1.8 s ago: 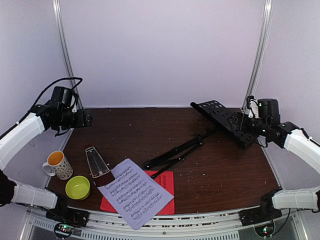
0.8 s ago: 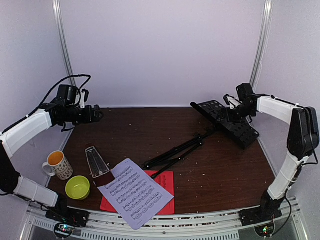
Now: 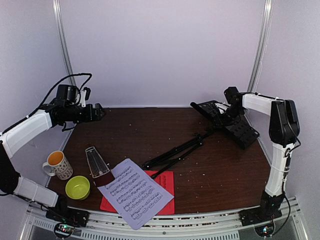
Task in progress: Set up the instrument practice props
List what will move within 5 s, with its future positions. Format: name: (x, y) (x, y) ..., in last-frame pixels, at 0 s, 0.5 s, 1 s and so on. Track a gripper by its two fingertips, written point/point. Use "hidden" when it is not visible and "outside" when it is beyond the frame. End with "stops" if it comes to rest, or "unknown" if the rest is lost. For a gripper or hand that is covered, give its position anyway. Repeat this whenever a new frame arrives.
black music stand: (209, 134) (210, 134) (212, 121) (212, 99) (208, 76) (201, 62) (189, 61) (189, 61) (190, 59) (190, 63) (189, 64)
left gripper: (106, 113)/(103, 109) (107, 114)/(105, 110) (105, 111)/(102, 108) (103, 110)/(101, 107) (118, 113)/(114, 110) (136, 119)/(130, 117) (155, 130)/(148, 127) (165, 128)/(160, 124) (166, 126)/(163, 122) (167, 125)/(163, 121) (168, 129)/(165, 125)
right gripper: (213, 125)/(213, 120) (216, 125)/(214, 122) (219, 115)/(217, 112) (217, 95)/(214, 91) (209, 83)/(207, 79) (199, 77)/(197, 74) (187, 83)/(186, 78) (189, 81)/(187, 76) (190, 77)/(189, 73) (190, 82)/(189, 78) (188, 85)/(186, 81)

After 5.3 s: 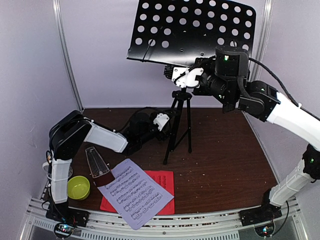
black music stand: (188, 64) (184, 65) (182, 65) (176, 67) stops
left gripper: (169, 131)/(166, 127) (167, 130)/(163, 126) (164, 123)/(158, 126) (163, 126)/(156, 128) (163, 126)/(156, 128) (162, 126)/(155, 128) (164, 132)/(157, 132) (173, 149)/(167, 145) (178, 147)/(172, 144) (179, 146)/(174, 143) (178, 145)/(175, 143)
right gripper: (186, 88)/(185, 83) (181, 90)/(180, 86) (179, 89)/(178, 85) (177, 87)/(177, 83) (183, 88)/(191, 57) (191, 96)/(211, 60) (192, 112)/(213, 92) (189, 125)/(195, 121) (183, 120)/(188, 117) stops

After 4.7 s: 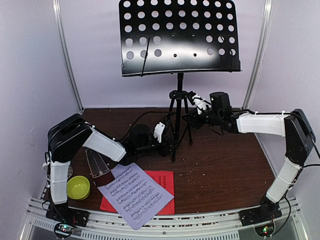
left gripper: (178, 145)/(174, 143) (178, 145)/(175, 143) (174, 147)/(171, 145) (169, 151)/(166, 149) (167, 149)/(164, 146) (164, 144)/(161, 142) (161, 140)/(158, 138) (159, 143)/(156, 141) stops
right gripper: (182, 118)/(186, 116) (182, 117)/(186, 115) (184, 120)/(188, 117) (186, 124)/(190, 121) (187, 123)/(190, 121) (187, 121)/(190, 119) (185, 118)/(188, 116) (183, 120)/(187, 118) (185, 119)/(189, 117) (189, 115)/(194, 114) (190, 127)/(195, 125)

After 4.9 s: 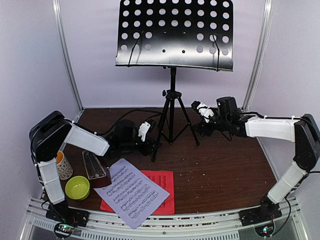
black music stand: (174, 65) (174, 65) (173, 65) (171, 65) (168, 65) (166, 64) (169, 64) (172, 65) (167, 63) (165, 62) (164, 62)
left gripper: (161, 145)/(158, 143) (161, 145)/(158, 142) (161, 142)/(157, 140) (157, 141)/(154, 139) (154, 140)/(150, 138) (151, 139)/(147, 137) (148, 141)/(144, 139) (145, 144)/(142, 141) (145, 139)/(142, 137) stops
right gripper: (191, 127)/(195, 125) (187, 127)/(191, 124) (187, 127)/(191, 124) (185, 129)/(189, 127) (183, 130)/(187, 128) (181, 131)/(185, 128) (184, 135)/(187, 132) (187, 138)/(190, 135) (185, 132)/(189, 129) (185, 128)/(188, 126) (185, 127)/(189, 124)

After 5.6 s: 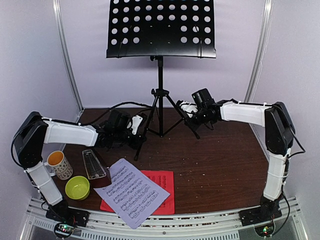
black music stand: (161, 61) (166, 64) (169, 65) (165, 66) stops
red music sheet: (139, 192) (139, 192) (139, 192) (139, 192) (139, 192) (139, 192) (140, 191) (140, 190) (146, 188) (163, 183) (183, 154)
left gripper: (146, 140)/(143, 137) (153, 144)/(149, 141) (157, 146)/(153, 143) (153, 148)/(149, 145) (152, 151)/(148, 148) (148, 151)/(144, 148) (146, 151)/(142, 148) (145, 151)/(141, 147) (145, 148)/(141, 145) (145, 147)/(140, 144) (145, 141)/(137, 139)
right gripper: (185, 122)/(189, 120) (191, 124)/(195, 121) (198, 123)/(201, 119) (198, 131)/(202, 127) (187, 156)/(192, 151) (176, 174)/(179, 170) (166, 177)/(168, 174) (158, 173)/(159, 170) (164, 171)/(165, 169) (179, 164)/(180, 162) (203, 143)/(204, 141)

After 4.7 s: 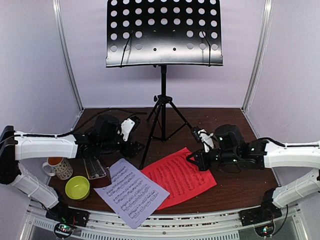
red music sheet: (171, 180) (187, 143) (194, 121) (191, 117) (185, 121) (178, 125) (178, 130) (185, 132) (198, 121) (223, 112) (228, 112)
left gripper: (145, 146)/(140, 143) (145, 138)/(134, 132) (147, 133)/(134, 119) (149, 126)/(146, 120) (146, 125)/(146, 123) (144, 127)/(143, 125) (146, 129)/(146, 127) (147, 130)/(147, 125) (144, 123)/(143, 116) (153, 107)/(150, 103) (168, 101)/(164, 95)
right gripper: (186, 159)/(187, 157) (213, 136)/(214, 134) (233, 122)/(233, 120) (238, 119)/(239, 117) (229, 123)/(230, 121) (216, 126)/(217, 124) (201, 129)/(202, 127) (193, 128)/(194, 126) (209, 119)/(210, 117) (232, 111)/(233, 109) (237, 110)/(238, 108)

